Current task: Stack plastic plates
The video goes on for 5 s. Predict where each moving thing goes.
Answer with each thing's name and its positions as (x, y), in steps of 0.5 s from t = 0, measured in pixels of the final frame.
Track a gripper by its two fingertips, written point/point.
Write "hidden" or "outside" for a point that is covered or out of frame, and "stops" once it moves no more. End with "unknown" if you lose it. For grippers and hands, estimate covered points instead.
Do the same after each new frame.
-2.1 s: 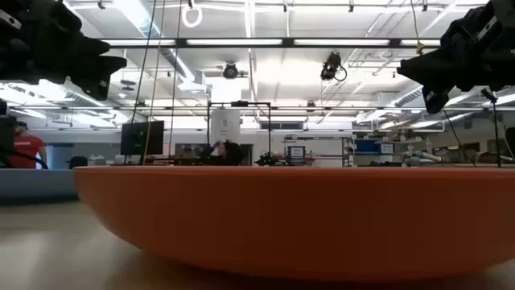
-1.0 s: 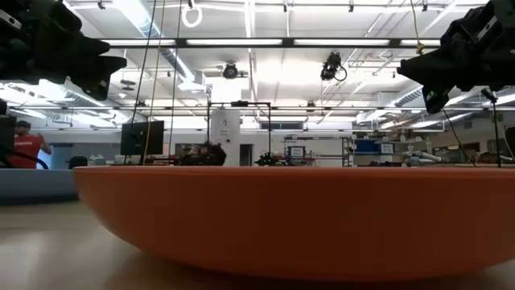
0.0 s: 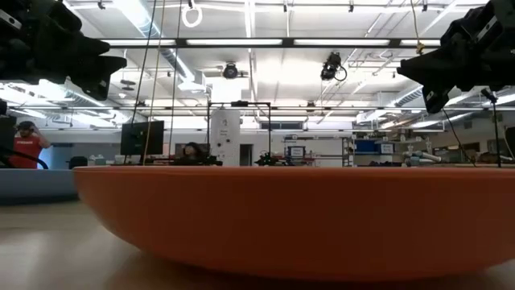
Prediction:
robot's left gripper: (124, 63)/(108, 49) (125, 49)/(109, 36) outside (247, 57)/(248, 45) (227, 71)/(230, 52) (224, 76)/(225, 73) (212, 141)/(210, 143) (220, 149)/(223, 153) (235, 168)/(230, 177) (231, 180)/(225, 186) (241, 164)/(240, 165)

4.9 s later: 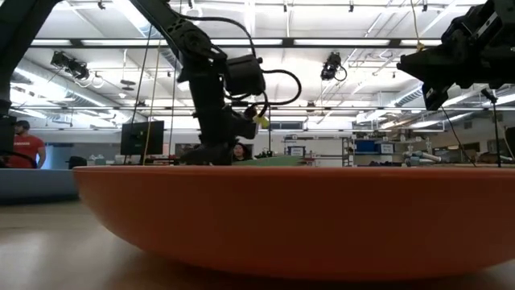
green plastic plate: (266, 168) (317, 81) (322, 55) (275, 85) (265, 53) (220, 69) (211, 96) (217, 105) (225, 106) (254, 111) (283, 115)
robot's left gripper: (231, 173)/(231, 174) (296, 84)/(296, 84) (288, 47)/(288, 47) (232, 67)/(230, 66) (221, 31)/(220, 30) (179, 34)/(177, 32) (150, 75)/(148, 74) (163, 82)/(161, 82) (170, 82)/(168, 81) (192, 83)/(186, 82) (161, 47)/(147, 36)
robot's right gripper: (400, 62)/(397, 67) (400, 60)/(397, 65) (406, 17)/(402, 24) (403, 17)/(400, 23) outside outside/(320, 1) (305, 12)/(291, 22) (300, 85)/(280, 77) (284, 103)/(276, 97) (288, 117)/(287, 116) (299, 134)/(298, 133)

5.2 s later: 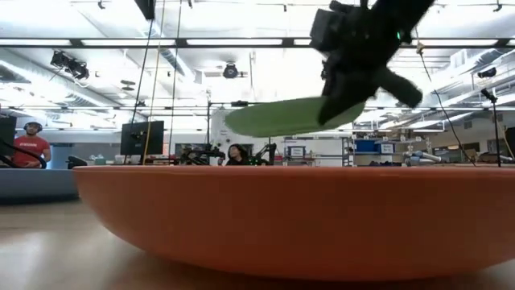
green plastic plate: (295, 117) (370, 127) (445, 138) (449, 154) (452, 169) (455, 179) stops
robot's left gripper: (148, 17)/(142, 6) outside outside outside outside (43, 12)/outside (25, 69)/(11, 44) outside outside outside outside
robot's right gripper: (320, 117)/(319, 116) (431, 117)/(430, 117) (468, 134)/(464, 133) (497, 144)/(477, 138) (488, 108)/(464, 104) (465, 96)/(446, 92) (451, 99)/(435, 94) (439, 97)/(424, 90) (435, 90)/(420, 85) (420, 84)/(407, 82) (393, 83)/(384, 79)

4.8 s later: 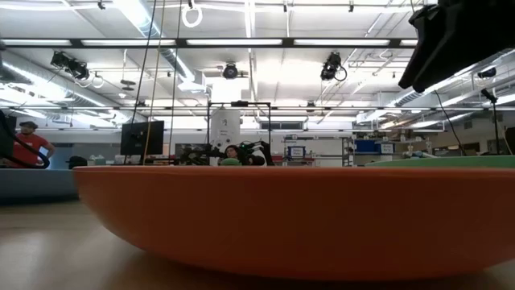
blue plastic plate: (28, 186) (24, 180) (121, 127) (219, 73) (255, 52) (265, 47) (270, 44) (277, 52) (312, 61) (381, 58) (415, 64)
robot's left gripper: outside outside (128, 112)/(127, 112) (236, 36)/(235, 36) (230, 7)/(229, 6) outside outside outside (152, 25)/outside (158, 38)/(162, 10) (153, 42)/(149, 22)
robot's right gripper: (417, 89)/(404, 87) (365, 69)/(353, 61) outside (354, 17)/(319, 6) (346, 41)/(307, 31) (333, 52)/(316, 47) (331, 49)/(326, 47) (339, 64)/(335, 62) (361, 71)/(357, 69) (432, 55)/(428, 55) (460, 58)/(456, 57)

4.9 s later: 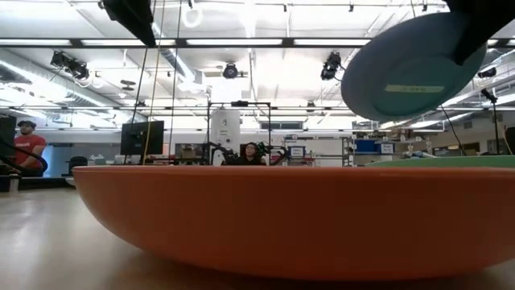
blue plastic plate: (414, 67) (421, 55) (434, 84) (445, 124) (449, 141) (454, 144) (457, 145) (457, 146) (451, 145) hidden hidden
robot's left gripper: (154, 45)/(151, 24) (140, 37)/(135, 19) (133, 47)/(131, 37) (155, 51)/(156, 40) (162, 81)/(160, 71) (168, 78)/(167, 67) (168, 79)/(167, 67) (157, 93)/(159, 68) (181, 89)/(192, 41) (209, 85)/(223, 34) (205, 94)/(217, 36)
robot's right gripper: (457, 62)/(453, 61) (465, 50)/(460, 49) (471, 65)/(468, 64) (497, 133)/(490, 130) (506, 136)/(490, 130) (513, 135)/(496, 129) outside/(498, 123) outside/(495, 122) (509, 130)/(466, 108) outside/(474, 111) outside/(498, 117)

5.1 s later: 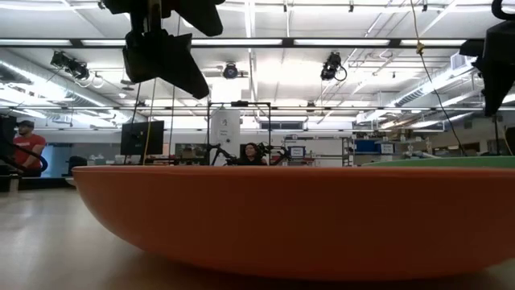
orange plastic plate: (314, 220) (314, 220) (314, 220) (314, 220) (314, 220) (294, 218) (325, 170) (414, 137) (449, 149) (450, 157) (447, 160)
robot's left gripper: (206, 94)/(217, 36) (221, 99)/(237, 48) (194, 123)/(208, 77) (161, 149)/(153, 105) (148, 150)/(133, 110) (166, 34)/outside (161, 14)/outside (129, 84)/(133, 82) (126, 98)/(131, 98) (129, 95)/(132, 88) (196, 35)/outside
robot's right gripper: outside/(493, 116) outside/(466, 111) outside/(453, 97) outside/(476, 60) outside/(493, 99) (486, 200)/(412, 169) (435, 196)/(431, 195) (458, 114)/(456, 114) (511, 148)/(504, 147) outside/(505, 107) outside

